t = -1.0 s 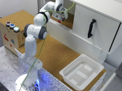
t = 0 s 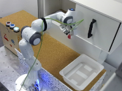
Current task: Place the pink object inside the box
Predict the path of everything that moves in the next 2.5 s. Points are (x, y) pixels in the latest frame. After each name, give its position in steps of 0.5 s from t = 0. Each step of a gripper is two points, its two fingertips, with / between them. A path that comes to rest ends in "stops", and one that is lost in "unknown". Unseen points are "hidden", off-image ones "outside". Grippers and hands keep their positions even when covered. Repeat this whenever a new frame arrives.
small pink block: (70, 37) (75, 48) (80, 60) (82, 65) (83, 69) (84, 72)
gripper: (72, 35)/(71, 34) (78, 47)/(77, 45) (82, 59)/(82, 57) (85, 69)/(85, 67) (86, 71)/(87, 69) (84, 65)/(87, 59)

